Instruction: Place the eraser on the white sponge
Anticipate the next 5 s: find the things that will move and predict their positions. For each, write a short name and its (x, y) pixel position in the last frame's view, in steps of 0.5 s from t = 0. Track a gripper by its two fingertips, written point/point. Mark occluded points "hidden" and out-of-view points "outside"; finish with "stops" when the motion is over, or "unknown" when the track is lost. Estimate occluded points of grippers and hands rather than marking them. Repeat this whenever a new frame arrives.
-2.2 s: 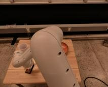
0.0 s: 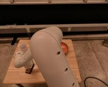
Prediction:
black rectangular eraser: (30, 69) (31, 68) (32, 68) (32, 67) (33, 67) (34, 66) (35, 66) (35, 66) stops
robot's right gripper: (39, 63)/(25, 70) (38, 63)/(24, 70) (38, 64)/(24, 71) (38, 66)/(25, 71) (35, 67)/(29, 69) (32, 68)/(32, 68) (33, 67)/(32, 67) (33, 67)/(32, 67) (33, 66)/(33, 66) (34, 65)/(33, 66) (34, 65)/(34, 65)

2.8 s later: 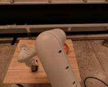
black rectangular eraser: (35, 66) (35, 66) (35, 66) (35, 66) (35, 66) (36, 66) (36, 66) (36, 65) stops
robot's right gripper: (33, 67)/(32, 68) (33, 67)/(32, 67) (33, 66)/(33, 67) (34, 66)/(33, 66) (34, 65)/(33, 65) (35, 64)/(34, 64) (37, 65)/(33, 66) (39, 64)/(31, 67) (37, 65)/(34, 66) stops

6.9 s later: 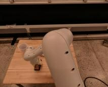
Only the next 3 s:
black rectangular eraser: (38, 65) (38, 65) (38, 65) (39, 63) (40, 61) (40, 58) (41, 56)
robot's right gripper: (40, 65)/(33, 67) (38, 65)/(35, 66) (39, 65)/(33, 66) (35, 63)/(34, 63) (32, 59)/(32, 60) (35, 57)/(34, 57) (39, 56)/(38, 56)

